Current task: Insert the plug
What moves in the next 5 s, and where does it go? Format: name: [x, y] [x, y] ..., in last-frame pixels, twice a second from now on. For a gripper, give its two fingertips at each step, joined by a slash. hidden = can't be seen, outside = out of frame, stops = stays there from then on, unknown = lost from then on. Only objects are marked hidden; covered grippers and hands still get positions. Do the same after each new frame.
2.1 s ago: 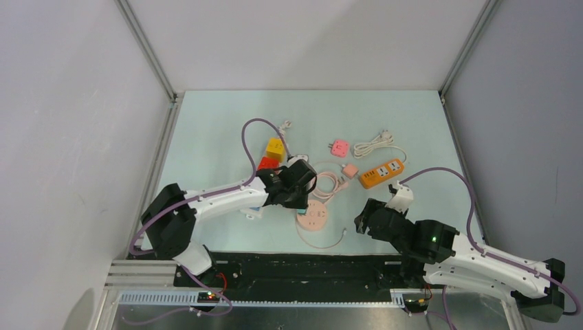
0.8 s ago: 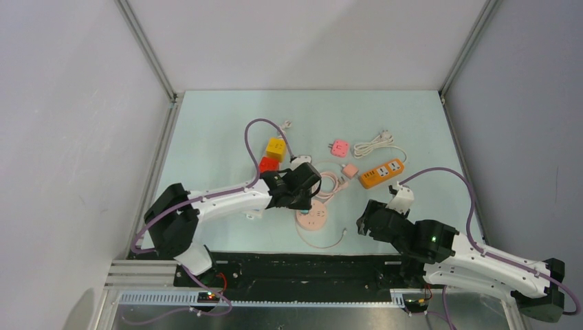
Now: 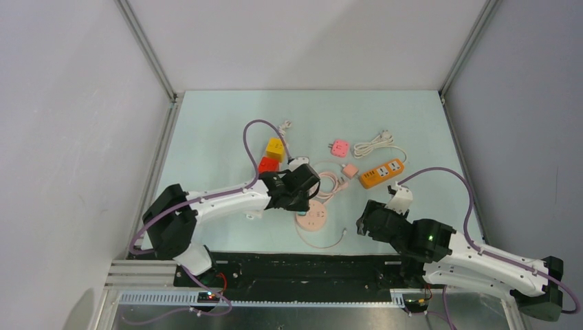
robot's left gripper: [299, 206]/[306, 207] [305, 208]/[311, 208] [306, 207]/[313, 207] [306, 207]/[313, 207] [307, 214]/[314, 214] [307, 214]/[314, 214] [307, 215]/[314, 215] [308, 218]/[315, 218] [308, 218]/[314, 219] [297, 224]/[320, 226] [289, 209]/[315, 210]
robot's right gripper: [359, 222]/[379, 226] [359, 222]/[380, 227] [359, 220]/[380, 225] [364, 214]/[384, 219] [365, 213]/[385, 219] [348, 219]/[367, 224] [331, 226]/[342, 228] [326, 225]/[333, 227] [326, 223]/[334, 226] [330, 223]/[338, 226] [324, 211]/[342, 214]

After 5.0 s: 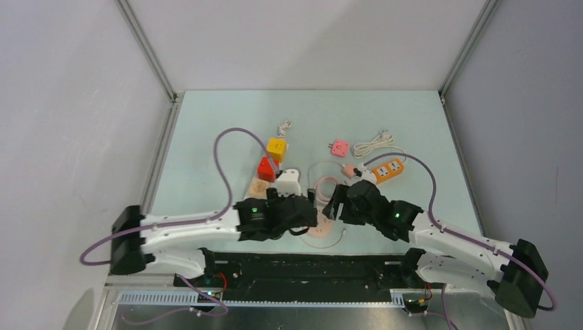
robot's left gripper: [290, 209]/[316, 210] [251, 196]/[274, 194] [240, 197]/[264, 194] [238, 200]/[262, 198] [237, 201]/[261, 198] [236, 201]/[260, 198] [235, 201]/[258, 197] [234, 199]/[258, 196] [234, 196]/[258, 193] [243, 195]/[267, 196] [253, 194]/[275, 196]
robot's right gripper: [324, 211]/[342, 214] [305, 210]/[323, 208] [309, 218]/[320, 216] [309, 218]/[316, 217] [304, 223]/[311, 222] [298, 223]/[305, 222] [296, 221]/[303, 221] [295, 221]/[318, 218] [300, 191]/[328, 191] [334, 174]/[358, 169] [340, 170]/[358, 160]

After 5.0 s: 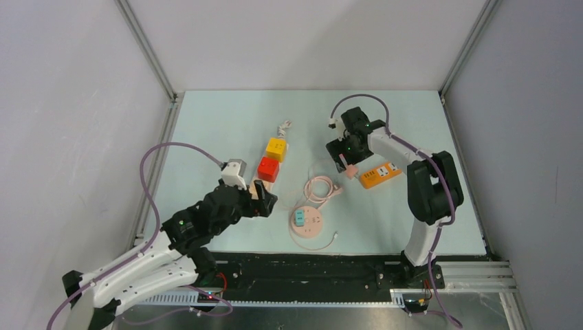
peach charger with thin cable: [350, 170] [350, 170] [342, 164] [312, 145] [289, 177] [277, 193] [275, 196] hidden hidden hidden hidden
robot's left gripper: [253, 194]/[275, 196] [249, 189]/[271, 189] [250, 190]/[272, 190] [254, 190]/[275, 190] [261, 187]/[276, 193] [268, 189]/[275, 189] [260, 193]/[275, 191] [265, 198]/[277, 198] [269, 203]/[278, 203] [276, 206]/[276, 206] [273, 201]/[276, 201]
robot's right gripper: [340, 170]/[358, 161] [342, 176]/[354, 168] [342, 158]/[351, 153] [310, 145]/[319, 138] [284, 183]/[290, 174] [274, 200]/[279, 190] [271, 200]/[276, 189] [273, 207]/[277, 196] [272, 212]/[276, 200] [273, 213]/[278, 202] [271, 213]/[284, 188]

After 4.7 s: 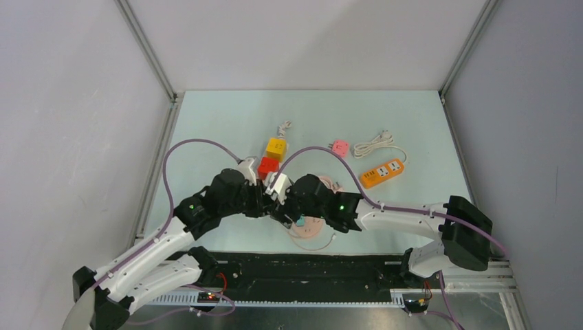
robot's left gripper: [275, 206]/[277, 206] [270, 197]/[273, 197] [279, 190]/[282, 190] [301, 200]/[305, 200] [311, 209]/[315, 209] [311, 208]/[315, 208] [307, 211]/[311, 211] stops
robot's right gripper: [271, 215]/[279, 197] [279, 212]/[294, 187] [319, 201]/[344, 197] [346, 205]/[372, 210] [355, 211]/[380, 217] stops

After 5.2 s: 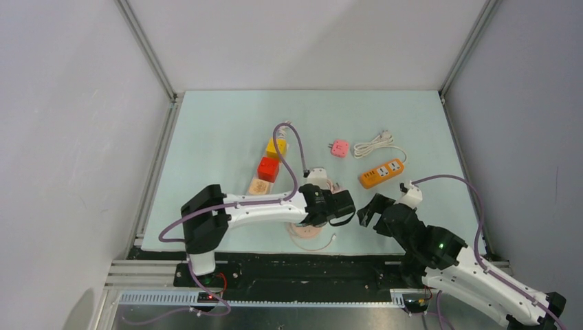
robot's left gripper: [311, 214]/[315, 214] [312, 216]/[317, 216] [313, 217]/[317, 217] [306, 222]/[322, 223] [313, 211]/[336, 212] [308, 206]/[328, 208] [286, 187]/[311, 189] [262, 188]/[284, 186] [263, 187]/[284, 183] [269, 196]/[288, 192] [270, 196]/[289, 192]
robot's right gripper: [359, 212]/[382, 219] [362, 208]/[384, 216] [363, 207]/[384, 216] [363, 207]/[384, 216] [363, 207]/[384, 216] [362, 207]/[384, 215] [353, 177]/[377, 183] [337, 147]/[359, 151] [329, 137]/[351, 140] [336, 139]/[352, 145] [338, 142]/[351, 147]

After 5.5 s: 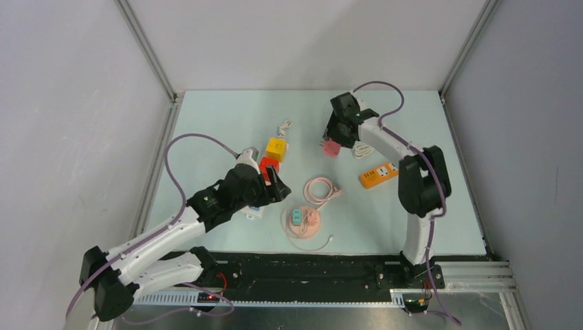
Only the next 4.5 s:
pink square plug adapter: [332, 147] [307, 167] [298, 185] [296, 188] [296, 187] [296, 187] [301, 186] [304, 186] [308, 185] [315, 181]
robot's left gripper: [270, 194]/[289, 189] [281, 185]/[297, 181] [289, 190]/[296, 186] [292, 188]/[295, 187] [291, 189]/[292, 189] [295, 191]/[296, 191] [300, 196]/[300, 196] [298, 188]/[299, 191] [292, 180]/[294, 184] [288, 182]/[293, 185]
robot's right gripper: [327, 139]/[341, 144] [297, 160]/[312, 162] [284, 174]/[299, 175] [284, 175]/[300, 176] [288, 172]/[309, 173] [310, 185]/[317, 178] [304, 186]/[307, 179] [299, 180]/[299, 180] [307, 178]/[307, 178] [324, 165]/[325, 165]

